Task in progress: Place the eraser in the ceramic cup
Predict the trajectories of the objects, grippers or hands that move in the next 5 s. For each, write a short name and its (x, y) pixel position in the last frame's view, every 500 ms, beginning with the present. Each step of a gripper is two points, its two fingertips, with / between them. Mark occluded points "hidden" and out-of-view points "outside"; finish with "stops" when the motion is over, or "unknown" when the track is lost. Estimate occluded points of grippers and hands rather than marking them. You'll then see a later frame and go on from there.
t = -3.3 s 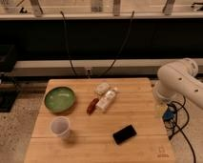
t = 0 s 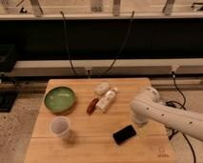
black rectangular eraser: (125, 134) (125, 134) (125, 134) (125, 134) (124, 134) (123, 133) (122, 132) (121, 132) (120, 131) (119, 130) (118, 129)
robot's right gripper: (141, 139)/(130, 117) (141, 143)/(128, 122) (139, 145)/(126, 125) (138, 146)/(124, 126) (137, 146)/(123, 127) (136, 147)/(122, 128) (135, 148)/(120, 128) (134, 148)/(120, 129) (132, 146)/(121, 132) (130, 144)/(122, 134) (129, 142)/(122, 133)

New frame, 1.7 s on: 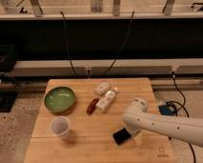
black rectangular eraser: (125, 134) (124, 134) (123, 133) (122, 132) (121, 131) (120, 130) (119, 130) (118, 129) (117, 128) (116, 127) (115, 127)
robot's right gripper: (138, 146)/(124, 126) (136, 147)/(122, 127) (136, 147)/(121, 128) (135, 148)/(120, 128) (134, 148)/(120, 129) (131, 144)/(122, 133) (131, 146)/(121, 133) (127, 138)/(123, 133) (124, 133)/(123, 132) (121, 131)/(120, 129) (115, 128)/(114, 127)

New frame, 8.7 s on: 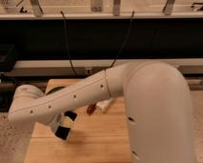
black rectangular eraser: (66, 126) (59, 123) (54, 124) (51, 126) (49, 126) (49, 127) (52, 125) (57, 121) (59, 119) (60, 120) (60, 122)
robot's right gripper: (68, 128)/(67, 127) (62, 126)/(60, 126) (57, 126)/(56, 126) (54, 129)/(52, 129) (51, 129)/(50, 129) (51, 130)/(50, 130) (53, 128)/(52, 128) (59, 123)/(58, 123) (61, 119)/(59, 120) (67, 117)/(54, 119) (72, 117)/(48, 121)

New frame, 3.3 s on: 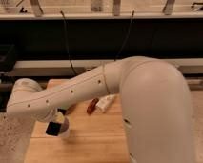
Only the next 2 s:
black rectangular eraser: (56, 122) (59, 119) (60, 119) (60, 121) (60, 123)
robot's right gripper: (58, 125)/(56, 125) (61, 120)/(59, 120) (64, 118)/(57, 119) (71, 116)/(49, 120) (72, 117)/(47, 121)

